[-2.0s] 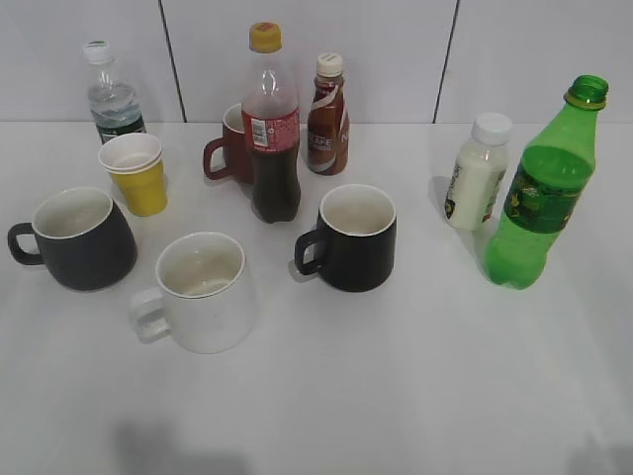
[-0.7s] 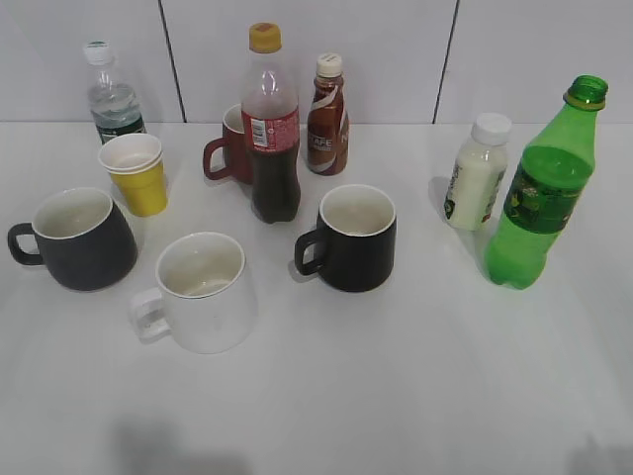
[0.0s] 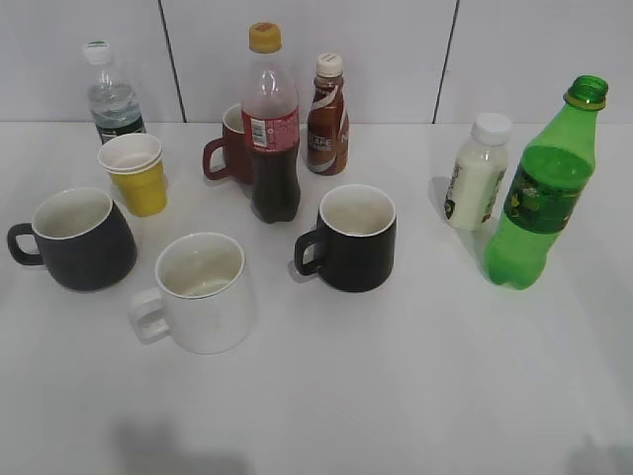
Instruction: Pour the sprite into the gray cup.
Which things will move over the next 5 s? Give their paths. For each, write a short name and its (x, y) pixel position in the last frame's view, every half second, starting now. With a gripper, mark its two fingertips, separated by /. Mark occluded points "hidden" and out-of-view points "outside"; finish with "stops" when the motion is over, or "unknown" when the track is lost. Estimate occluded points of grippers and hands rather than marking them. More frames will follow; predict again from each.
dark gray mug: (81, 238) (81, 238) (81, 238) (82, 237) (85, 232) (78, 223) (66, 211) (55, 199) (54, 188) (54, 177) (54, 174)
green Sprite bottle: (542, 191) (542, 191) (542, 191) (542, 191) (542, 191) (542, 191) (542, 191) (542, 191) (542, 191) (542, 191) (530, 186)
robot's left gripper: outside outside outside/(5, 241) (9, 259)/(40, 259) (13, 223)/(41, 225) (48, 210)/(54, 211) (41, 221)/(45, 222) outside outside outside/(2, 151) outside
robot's right gripper: outside outside outside outside outside outside outside outside (572, 204)/outside (521, 203)/(581, 190) (484, 191)/(518, 183)

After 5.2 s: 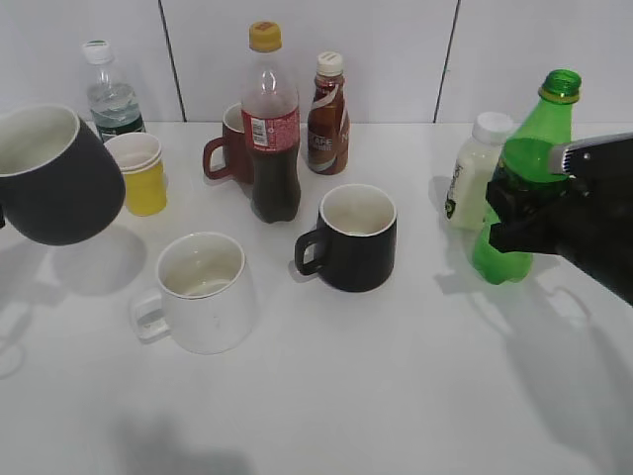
dark gray mug: (54, 174) (173, 209) (241, 225) (294, 236) (299, 240) (305, 245) (299, 232) (275, 195) (96, 136) (43, 194) (78, 248)
green Sprite bottle: (524, 184) (483, 165) (451, 144) (424, 122) (429, 116) (434, 109) (432, 109) (425, 113) (530, 111) (567, 136) (561, 132)
robot's left gripper: outside (117, 171)/(122, 174) (199, 174)/(204, 177) (237, 188)/(241, 192) (250, 196)/(254, 200) (250, 196)/(254, 200) (250, 196)/(255, 200) (220, 151)/(225, 155) outside outside (24, 237)/(29, 238)
robot's right gripper: (480, 192)/(514, 183) (449, 184)/(483, 155) (410, 142)/(430, 97) (407, 136)/(415, 88) (411, 124)/(414, 77) (412, 124)/(415, 76) (416, 125)/(421, 77) (390, 148)/(419, 110) (510, 131)/(551, 125) (508, 147)/(548, 140) (503, 139)/(543, 131)

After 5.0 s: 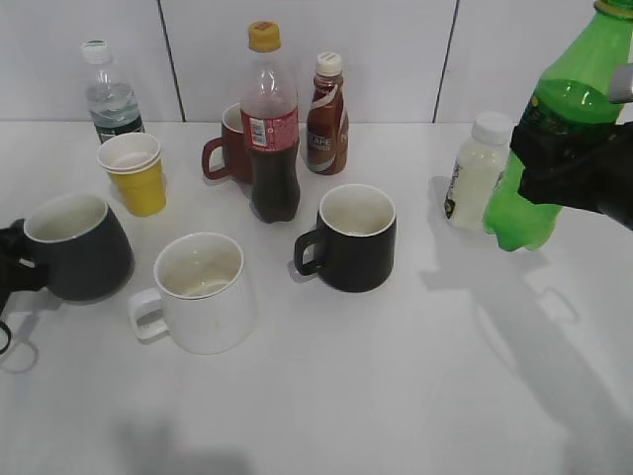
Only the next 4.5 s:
green Sprite bottle: (561, 132) (558, 133) (577, 143) (553, 192) (553, 199) stops
robot's left gripper: (21, 235)/(26, 235) (24, 242)/(40, 245) (9, 280)/(29, 283) outside/(10, 245) outside outside outside stops
robot's right gripper: (503, 138)/(544, 131) (500, 140)/(540, 131) (522, 151)/(563, 147) (510, 199)/(549, 195) (506, 176)/(569, 166) outside outside outside stops

